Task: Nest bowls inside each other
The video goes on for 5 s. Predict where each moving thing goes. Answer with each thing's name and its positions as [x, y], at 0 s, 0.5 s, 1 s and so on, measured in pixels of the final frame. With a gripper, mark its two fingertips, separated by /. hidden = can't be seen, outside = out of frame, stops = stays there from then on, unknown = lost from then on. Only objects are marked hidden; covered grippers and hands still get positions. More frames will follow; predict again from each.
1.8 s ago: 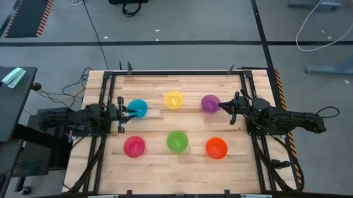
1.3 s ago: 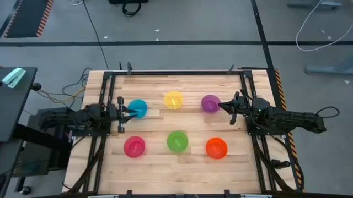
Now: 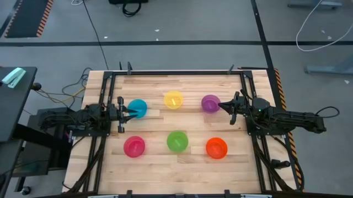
purple bowl: [211, 104] [211, 104] [211, 104] [211, 104] [211, 104] [210, 104] [208, 104] [209, 104] [209, 105] [210, 109] [215, 127]
robot's left gripper: [138, 112]/[138, 115] [136, 109]/[136, 112] [134, 98]/[135, 99] [129, 91]/[130, 92] [131, 93]/[132, 94] [129, 94]/[131, 95] [129, 95]/[131, 96] stops
robot's right gripper: [218, 104]/[218, 104] [218, 104]/[218, 104] [219, 101]/[219, 100] [216, 102]/[217, 99] [220, 92]/[223, 90] [218, 101]/[221, 99] [215, 102]/[218, 100] [216, 103]/[218, 101] [214, 100]/[215, 100] [215, 101]/[215, 101] [220, 122]/[220, 122]

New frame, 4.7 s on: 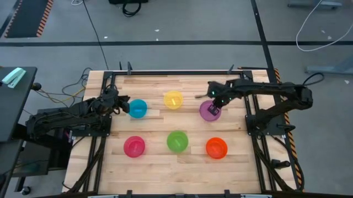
purple bowl: [210, 111] [217, 135] [218, 147] stops
blue bowl: [137, 108] [137, 108] [137, 108] [137, 108] [137, 108] [137, 108] [137, 108] [138, 107] [140, 105] [142, 102] [146, 101]
robot's left gripper: [128, 96]/[130, 97] [128, 96]/[130, 97] [128, 97]/[130, 98] [127, 98]/[129, 99] [127, 98]/[129, 99] [128, 101]/[131, 102] [130, 105]/[132, 105] [126, 107]/[129, 107] [129, 108]/[131, 108] [133, 106]/[133, 106] [140, 95]/[140, 95]
robot's right gripper: [215, 105]/[215, 105] [222, 130]/[222, 130] [222, 141]/[222, 141] [221, 142]/[222, 141] [222, 142]/[224, 139] [218, 136]/[220, 133] [214, 128]/[216, 124] [214, 127]/[215, 123] [214, 127]/[215, 123] [214, 125]/[215, 121] [213, 123]/[214, 119]

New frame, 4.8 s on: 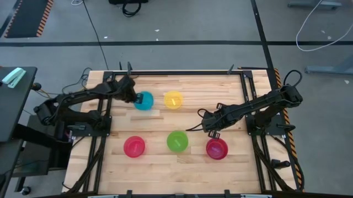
blue bowl: [143, 101] [149, 102] [138, 129] [134, 140] [133, 145] [134, 148] [139, 146] [145, 138] [151, 130] stops
pink bowl: [134, 147] [134, 147] [134, 147] [134, 147] [133, 148] [134, 149] [139, 146] [145, 138] [151, 130] stops
robot's left gripper: [137, 99]/[137, 99] [143, 99]/[143, 99] [131, 125]/[131, 125] [126, 135]/[126, 135] [127, 143]/[127, 143] [125, 145]/[125, 145] [132, 140]/[134, 141] [140, 130]/[142, 131] [148, 123]/[151, 125] [150, 122]/[152, 124] [151, 120]/[153, 122]
robot's right gripper: [213, 123]/[214, 120] [213, 121]/[214, 117] [213, 119]/[214, 115] [211, 119]/[212, 115] [210, 119]/[211, 115] [209, 119]/[211, 115] [209, 119]/[210, 115] [209, 119]/[210, 115] [210, 118]/[211, 114] [207, 113]/[208, 110] [202, 112]/[203, 108]

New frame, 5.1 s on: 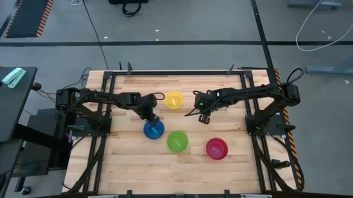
yellow bowl: [173, 100] [173, 100] [173, 100] [173, 100] [173, 100] [173, 100] [173, 100] [173, 100] [175, 102] [178, 106] [180, 114]
robot's left gripper: [152, 119]/[155, 121] [150, 109]/[153, 111] [133, 98]/[136, 100] [129, 91]/[132, 93] [127, 91]/[130, 92] [128, 91]/[130, 92] [127, 91]/[130, 92] [128, 91]/[130, 93] [129, 94]/[131, 95] stops
robot's right gripper: [201, 112]/[202, 108] [193, 105]/[195, 101] [184, 95]/[185, 92] [179, 92]/[181, 89] [180, 95]/[183, 92] [179, 98]/[181, 95] [178, 95]/[180, 92] [179, 96]/[182, 94] [180, 97]/[182, 95] [182, 97]/[182, 97] [182, 101]/[182, 101]

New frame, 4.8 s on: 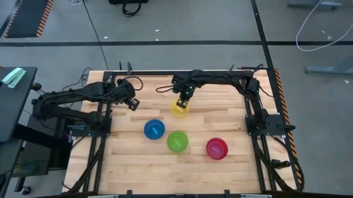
yellow bowl: [180, 108] [180, 123] [179, 136] [179, 143] [179, 144] [180, 144] [180, 144] [182, 141] [185, 139] [190, 137] [201, 142]
green bowl: [178, 141] [178, 141] [178, 142] [178, 143] [179, 144] [180, 144] [180, 144] [182, 141] [185, 140] [190, 138] [201, 143]
robot's right gripper: [183, 101]/[183, 101] [181, 108]/[181, 108] [181, 128]/[181, 128] [180, 133]/[180, 133] [180, 134]/[180, 134] [182, 136]/[182, 133] [182, 135]/[182, 131] [185, 135]/[185, 131] [185, 132]/[185, 131] [188, 129]/[188, 129] [199, 131]/[199, 131]

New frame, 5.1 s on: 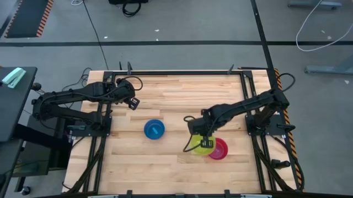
purple bowl: [217, 148] [217, 148] [218, 150] [213, 140] [207, 130] [199, 122] [189, 123] stops
orange bowl: [217, 149] [217, 149] [218, 150] [212, 141] [207, 131] [199, 123] [189, 123] stops
yellow bowl: [203, 144] [213, 147] [218, 148] [213, 139] [207, 129] [199, 121] [189, 122] stops
green bowl: [203, 144] [213, 148] [218, 149] [213, 140] [207, 130] [199, 122] [189, 123] stops
robot's left gripper: [130, 94]/[131, 94] [131, 95]/[132, 95] [138, 96]/[138, 96] [140, 97]/[140, 97] [141, 97]/[141, 97] [142, 96]/[142, 96] [142, 97]/[143, 97] [142, 97]/[143, 98] [144, 101]/[144, 102] [149, 114]/[151, 116] [150, 119]/[152, 121]
robot's right gripper: [203, 133]/[203, 133] [214, 138]/[214, 138] [220, 142]/[220, 142] [216, 138]/[216, 138] [210, 123]/[210, 122] [200, 115]/[200, 114] [190, 116]/[190, 115] [191, 118]/[192, 114] [193, 115]/[194, 112] [198, 114]/[199, 109] [209, 118]/[210, 114]

